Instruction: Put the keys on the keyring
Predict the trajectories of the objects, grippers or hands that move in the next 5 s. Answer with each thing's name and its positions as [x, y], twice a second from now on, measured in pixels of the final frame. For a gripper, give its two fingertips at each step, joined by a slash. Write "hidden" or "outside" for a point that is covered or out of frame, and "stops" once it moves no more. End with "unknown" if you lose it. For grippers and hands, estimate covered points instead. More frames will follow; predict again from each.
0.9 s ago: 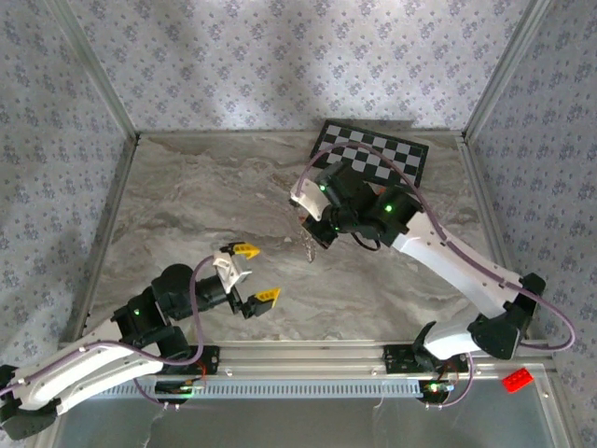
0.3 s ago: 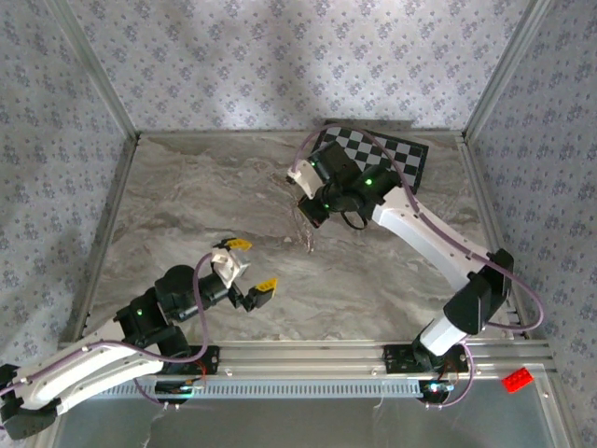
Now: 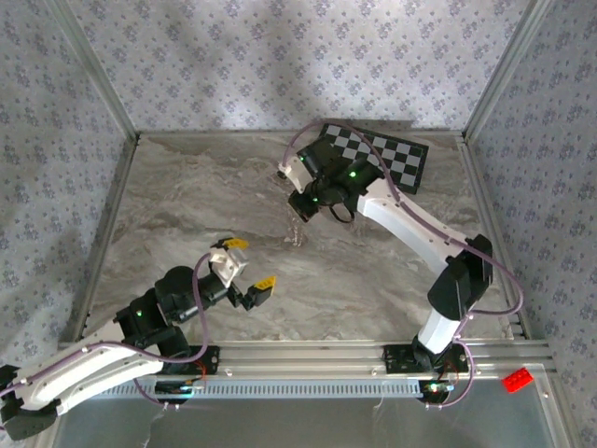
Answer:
flat metal ring with small keyrings: [295, 221] [279, 218] [280, 228] [282, 237] [283, 248] [284, 257] [285, 260] stops
robot's left gripper: [248, 245]/[274, 275] [244, 246]/[270, 275] [243, 247]/[269, 276] [242, 247]/[268, 276] [243, 249]/[269, 277] [238, 250]/[265, 276] [229, 250]/[258, 271] [220, 249]/[252, 268] [207, 245]/[242, 259] [202, 245]/[238, 256] [191, 246]/[228, 254]
robot's right gripper: [294, 204]/[295, 203] [278, 202]/[278, 202] [274, 209]/[274, 209] [282, 224]/[282, 224] [300, 249]/[300, 249] [306, 268]/[307, 268] [310, 282]/[310, 281] [313, 285]/[313, 285] [312, 285]/[313, 285] [316, 292]/[319, 290] [320, 286]/[332, 279]

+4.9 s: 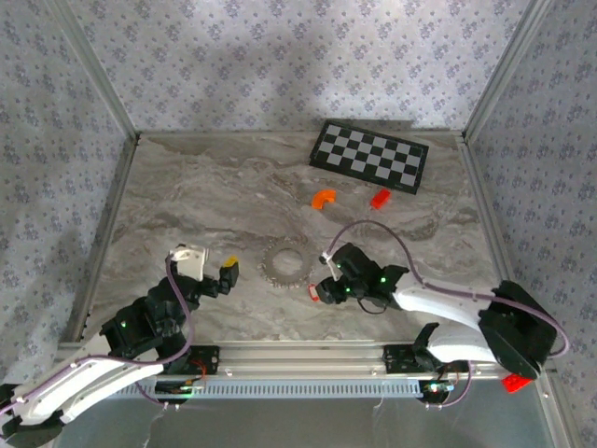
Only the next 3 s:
robot's left gripper: [195, 247]/[231, 256] [180, 243]/[218, 247] [158, 245]/[197, 242] [149, 252]/[185, 246] [148, 250]/[183, 242] [149, 235]/[182, 226] [156, 225]/[190, 218]
robot's right gripper: [319, 290]/[328, 285] [341, 268]/[371, 257] [392, 243]/[428, 246] [396, 250]/[432, 248] [403, 240]/[438, 241] [398, 230]/[432, 230] [398, 221]/[431, 221]

